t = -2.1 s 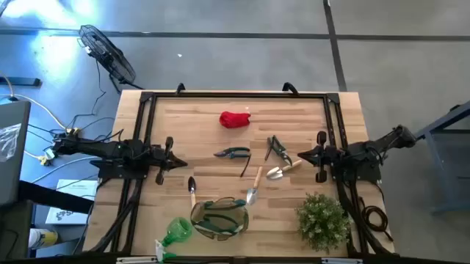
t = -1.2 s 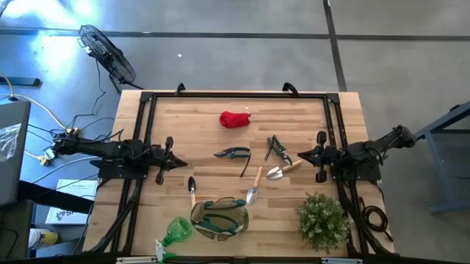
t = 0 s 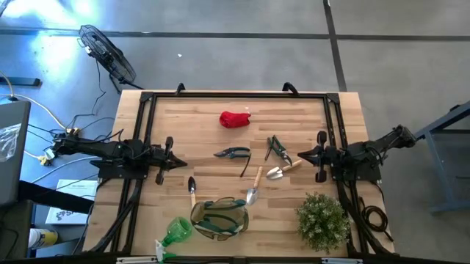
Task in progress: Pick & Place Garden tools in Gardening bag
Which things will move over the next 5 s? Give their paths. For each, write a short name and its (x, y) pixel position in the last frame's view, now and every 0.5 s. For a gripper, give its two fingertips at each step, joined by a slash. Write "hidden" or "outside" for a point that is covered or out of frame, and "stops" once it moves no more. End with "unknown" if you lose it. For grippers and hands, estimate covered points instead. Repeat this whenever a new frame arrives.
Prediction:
robot's left gripper: (187, 165)/(187, 165) (187, 168)/(187, 168) (188, 162)/(188, 162) (189, 158)/(187, 166) (181, 148)/(176, 159) (199, 182)/(195, 194) (187, 209)/(196, 219) (164, 234)/(176, 243) (154, 240)/(164, 251) (159, 241)/(168, 252) (160, 241)/(168, 251)

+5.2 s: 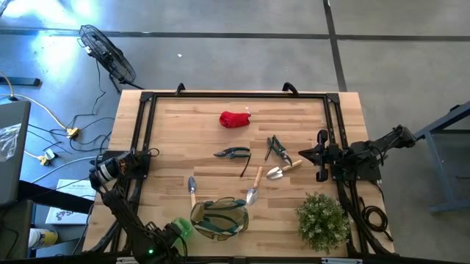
green spray bottle: (174, 236) (175, 235) (173, 241) (195, 225) (218, 209) (234, 205) (231, 219) (228, 223) (225, 222) (222, 220) (221, 222)
robot's left gripper: (161, 240)/(170, 250) (166, 237)/(173, 246) (162, 248)/(166, 253) (163, 239)/(167, 245) (204, 195)/(204, 202) (226, 196)/(224, 203) (226, 219)/(223, 226) (223, 216)/(221, 223) (218, 214)/(216, 221) (215, 212)/(214, 219) (210, 211)/(209, 218)

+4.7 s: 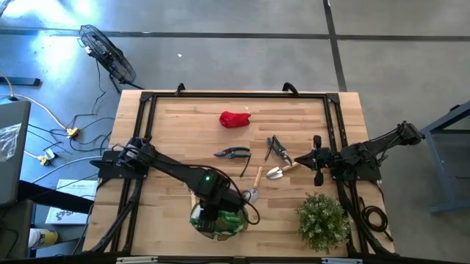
green spray bottle: (221, 219) (221, 224) (225, 227) (229, 221) (230, 219) (230, 218) (229, 217) stops
olive green gardening bag: (220, 219) (221, 221) (226, 225) (228, 220) (229, 218) (229, 217) stops
robot's left gripper: (211, 210)/(210, 216) (211, 216)/(209, 222) (217, 221)/(216, 226) (222, 209)/(220, 222) (219, 209)/(219, 222) (222, 206)/(222, 219) (223, 207)/(226, 220) (232, 205)/(236, 217) (234, 227)/(236, 242) (219, 246)/(228, 260) (223, 238)/(235, 247)

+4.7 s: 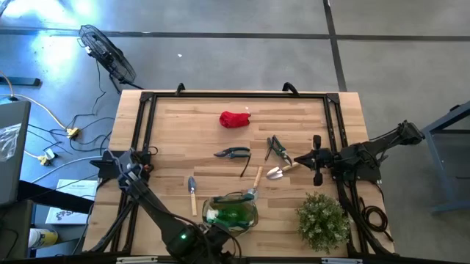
olive green gardening bag: (230, 215) (230, 214) (231, 213) (231, 213) (231, 213) (231, 214) (231, 217) (232, 221) (234, 225) stops
robot's left gripper: (221, 245)/(232, 256) (220, 232)/(232, 241) (217, 217)/(230, 224) (222, 208)/(234, 215) (224, 204)/(236, 211) (225, 207)/(237, 214) (224, 220)/(236, 228) (234, 233)/(246, 242) (247, 221)/(256, 233) (232, 185)/(241, 199) (229, 160)/(237, 174)
robot's right gripper: (294, 159)/(294, 159) (294, 165)/(294, 165) (294, 165)/(294, 165) (294, 165)/(294, 165) (294, 165)/(294, 165) (294, 165)/(294, 165) (294, 165)/(294, 165) (294, 165)/(294, 165) (294, 164)/(294, 164) (296, 160)/(296, 160) (302, 137)/(302, 137)

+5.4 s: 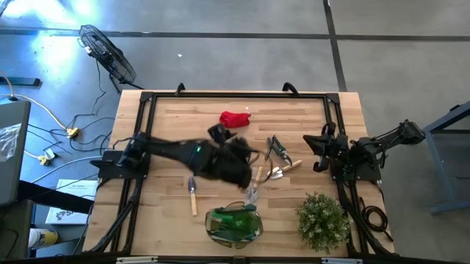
robot's left gripper: (237, 134)/(245, 147) (262, 138)/(264, 153) (261, 160)/(256, 175) (243, 143)/(240, 159) (203, 115)/(204, 132) (185, 119)/(187, 134) (189, 139)/(191, 151) (197, 144)/(196, 157) (200, 144)/(200, 158) (204, 148)/(203, 162) (206, 151)/(206, 164)
robot's right gripper: (303, 138)/(303, 138) (300, 151)/(300, 151) (299, 146)/(299, 146) (297, 149)/(297, 149) (299, 145)/(299, 145) (292, 141)/(292, 141) (276, 140)/(278, 131) (264, 133)/(267, 118) (247, 120)/(249, 107) (236, 123)/(237, 111) (231, 125)/(232, 114)

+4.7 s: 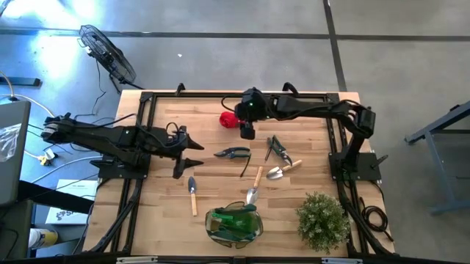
red rolled gloves: (234, 120) (234, 120) (234, 119) (234, 118) (236, 117) (236, 117) (231, 115) (241, 107) (257, 110) (265, 134) (267, 164)
robot's left gripper: (205, 149)/(204, 163) (207, 152)/(206, 166) (208, 153)/(207, 166) (208, 153)/(207, 166) (208, 154)/(207, 168) (210, 159)/(209, 173) stops
robot's right gripper: (235, 125)/(236, 113) (230, 127)/(231, 115) (228, 129)/(230, 118) (230, 126)/(232, 115) (231, 125)/(233, 116) (233, 119)/(233, 118) (230, 120)/(230, 119) (241, 109)/(241, 107) (259, 114)/(259, 113) (271, 141)/(271, 140) (271, 173)/(271, 171)

